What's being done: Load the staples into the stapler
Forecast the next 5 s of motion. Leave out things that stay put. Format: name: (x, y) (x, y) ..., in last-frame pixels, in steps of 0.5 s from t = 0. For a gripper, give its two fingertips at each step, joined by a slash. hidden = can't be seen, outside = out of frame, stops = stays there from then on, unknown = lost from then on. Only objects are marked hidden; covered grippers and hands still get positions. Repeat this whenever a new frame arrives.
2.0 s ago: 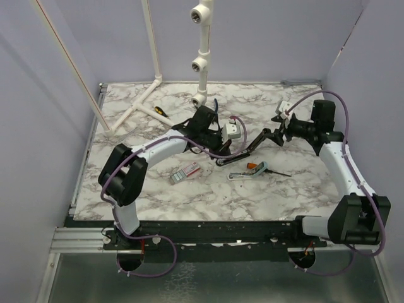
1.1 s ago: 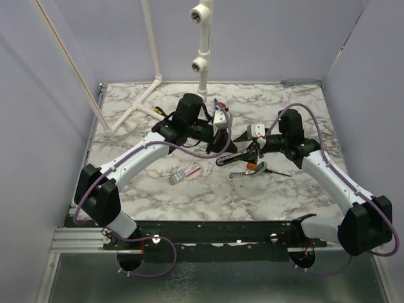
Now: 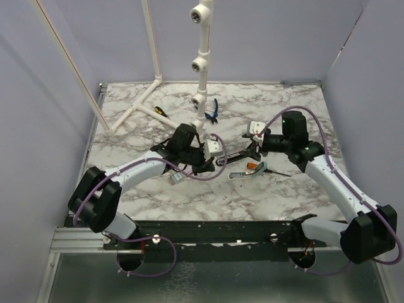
robot's left gripper: (215, 170)/(215, 170) (216, 181)/(217, 184) (214, 178)/(214, 188) (213, 179)/(210, 188) (213, 183)/(211, 190) (214, 184)/(212, 189) (213, 187)/(213, 189) (213, 169)/(213, 170) (222, 156)/(222, 157) (222, 163)/(222, 163) (223, 165)/(223, 165)
robot's right gripper: (239, 152)/(242, 137) (243, 159)/(246, 144) (243, 159)/(246, 145) (243, 160)/(246, 146) (244, 160)/(247, 146) (244, 160)/(247, 146) (244, 160)/(247, 145) (245, 157)/(247, 142) (237, 163)/(236, 148) (232, 166)/(230, 156) (230, 165)/(228, 157)

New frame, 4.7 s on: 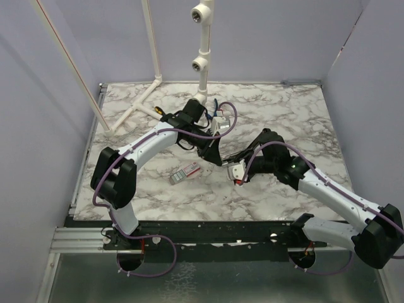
robot's left gripper: (222, 164)/(222, 164) (223, 166)/(223, 167) (224, 166)/(224, 166) (224, 166)/(224, 166) (224, 167)/(224, 167) (225, 167)/(225, 167) (225, 167)/(225, 168) (224, 167)/(225, 168) (224, 165)/(225, 169) (221, 157)/(222, 167) (210, 159)/(207, 175)
robot's right gripper: (231, 166)/(229, 158) (228, 166)/(227, 159) (229, 167)/(227, 162) (228, 166)/(227, 162) (228, 165)/(227, 163) (228, 165)/(227, 163) (228, 165)/(228, 164) (228, 165)/(228, 163) (228, 165)/(228, 163) (229, 169)/(229, 167) (226, 181)/(225, 180)

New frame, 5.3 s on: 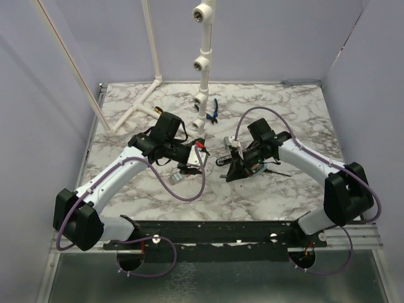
robot's left gripper: (210, 157)/(206, 173) (223, 159)/(215, 174) (226, 163)/(218, 176) (229, 163)/(223, 173) (226, 166)/(220, 174) (225, 168)/(221, 173) (224, 168)/(221, 172) (224, 169)/(222, 172) (224, 169)/(222, 171) (224, 169)/(222, 171) (222, 166)/(221, 168)
robot's right gripper: (226, 180)/(226, 179) (225, 174)/(225, 173) (226, 175)/(226, 174) (226, 175)/(226, 174) (226, 175)/(226, 174) (226, 175)/(226, 175) (226, 175)/(226, 175) (226, 175)/(226, 174) (226, 175)/(226, 174) (227, 176)/(225, 174) (232, 170)/(230, 165)

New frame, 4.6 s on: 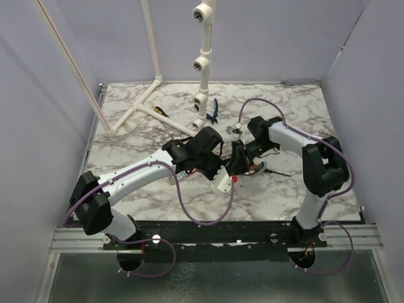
robot's left gripper: (224, 169)/(222, 171) (220, 162)/(218, 164) (221, 152)/(221, 154) (223, 151)/(224, 154) (225, 152)/(225, 154) (226, 153)/(227, 155) stops
robot's right gripper: (227, 176)/(226, 173) (233, 169)/(233, 163) (248, 154)/(249, 148) (252, 153)/(254, 147) (256, 153)/(258, 147) (260, 151)/(262, 146) (262, 152)/(265, 146) (262, 152)/(264, 147) stops

